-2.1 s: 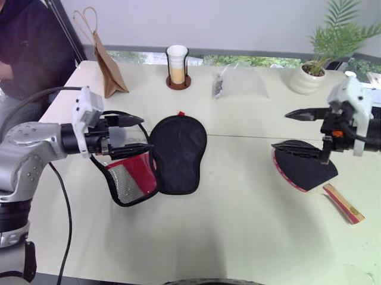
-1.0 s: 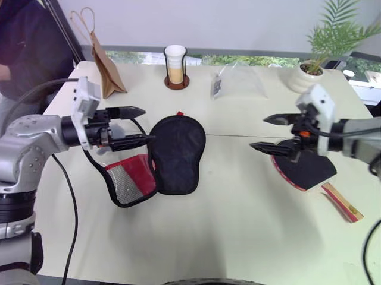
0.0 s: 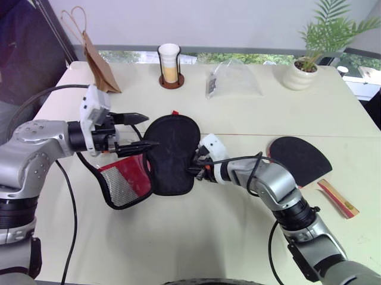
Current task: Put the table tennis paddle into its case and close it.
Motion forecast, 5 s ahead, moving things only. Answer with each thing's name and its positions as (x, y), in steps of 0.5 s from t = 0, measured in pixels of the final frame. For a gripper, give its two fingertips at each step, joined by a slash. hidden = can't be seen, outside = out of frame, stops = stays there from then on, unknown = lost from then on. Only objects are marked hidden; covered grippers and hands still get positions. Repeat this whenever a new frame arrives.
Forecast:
table tennis paddle: (311, 172) (311, 172) (311, 172) (311, 172) (306, 167) (301, 162) (279, 143) (231, 159) stops
black and red paddle case: (142, 157) (162, 165) (187, 176) (208, 184) (208, 184) (208, 184) (208, 184) (208, 184) (208, 184) (208, 184) (222, 176)
blue plush zipper charm: (105, 138) (122, 145) (143, 152) (160, 159) (160, 159) (160, 159) (160, 159) (160, 159) (160, 159) (161, 158) (165, 157)
left gripper: (149, 119)/(160, 144) (151, 120)/(162, 145) (155, 121)/(164, 146) (159, 122)/(168, 147) (164, 125)/(170, 152) (169, 129)/(172, 157) (171, 131)/(174, 160) (172, 132)/(174, 161) (162, 136)/(165, 164) (131, 153)/(134, 180) (186, 148)/(189, 175)
right gripper: (190, 164)/(186, 170) (215, 163)/(211, 172) (249, 158)/(241, 174) (292, 148)/(279, 169) (302, 160)/(292, 175) (311, 171)/(305, 180) (298, 165)/(294, 170) (247, 177)/(243, 182) (247, 171)/(240, 180) (267, 142)/(250, 162) (291, 123)/(270, 144)

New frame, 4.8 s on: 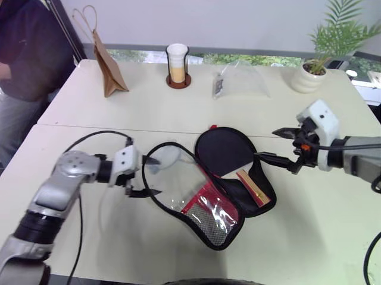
table tennis paddle: (230, 162) (230, 162) (231, 163) (231, 163) (232, 164) (225, 189) (226, 197) (226, 201) stops
black and red paddle case: (210, 183) (239, 166) (237, 168) (235, 169) (233, 171) (224, 194) (226, 203) (226, 207) stops
blue plush zipper charm: (164, 157) (166, 156) (166, 156) (166, 156) (166, 156) (166, 156) (166, 156) (166, 156) (166, 156) (168, 155) (190, 134)
left gripper: (161, 163)/(163, 192) (224, 125)/(229, 150) (212, 123)/(217, 150) (200, 121)/(205, 150) (190, 118)/(196, 150) (190, 121)/(196, 151) (190, 125)/(195, 155) (177, 131)/(181, 159) (168, 137)/(171, 164) (171, 143)/(174, 166) (190, 129)/(192, 142)
right gripper: (271, 132)/(254, 154) (320, 109)/(293, 128) (295, 132)/(278, 146) (270, 154)/(262, 163) (249, 174)/(248, 178) (235, 206)/(233, 211) (247, 212)/(244, 216) (259, 168)/(247, 181) (230, 169)/(221, 190) (220, 173)/(213, 195) (220, 173)/(213, 195)

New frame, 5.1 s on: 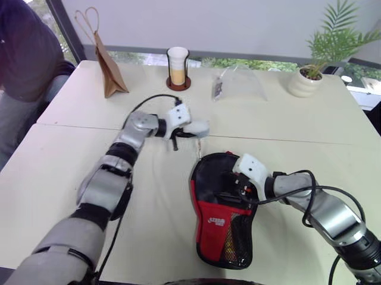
blue plush zipper charm: (196, 128) (250, 127) (261, 151) (265, 154) (269, 153) (272, 152) (279, 159) (292, 180) (289, 226) (286, 241) (272, 240)
left gripper: (194, 125)/(196, 135) (248, 123)/(251, 135) (258, 136)/(263, 157) (231, 130)/(235, 155) (225, 154)/(224, 183) (229, 171)/(224, 200) (233, 172)/(229, 199) stops
right gripper: (220, 173)/(213, 195) (217, 172)/(210, 193) (217, 172)/(210, 193) (241, 152)/(228, 176) (265, 141)/(250, 158) (274, 143)/(261, 156) (279, 156)/(270, 165) (294, 177)/(287, 184) (293, 223)/(287, 232) (289, 239)/(286, 248) (276, 237)/(273, 246)

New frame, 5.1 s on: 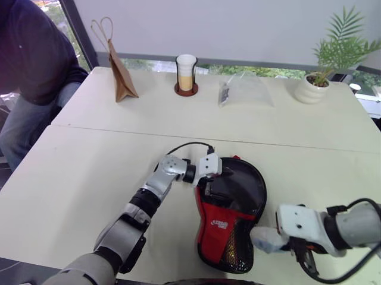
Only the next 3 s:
table tennis paddle: (230, 205) (226, 200) (223, 194) (224, 193) stops
black and red paddle case: (229, 212) (226, 206) (223, 199) (224, 198) stops
blue plush zipper charm: (270, 239) (264, 223) (262, 208) (270, 236) (279, 258) (281, 217) (283, 213)
left gripper: (234, 173)/(232, 199) (236, 173)/(235, 199) (239, 173)/(239, 199) (241, 174)/(242, 200) (243, 174)/(243, 201) (234, 164)/(235, 191) (200, 126)/(207, 151)
right gripper: (274, 236)/(271, 245) (268, 220)/(265, 228) (266, 205)/(263, 214) (274, 233)/(272, 242) (282, 252)/(279, 266) (282, 187)/(278, 221) (291, 141)/(283, 173)

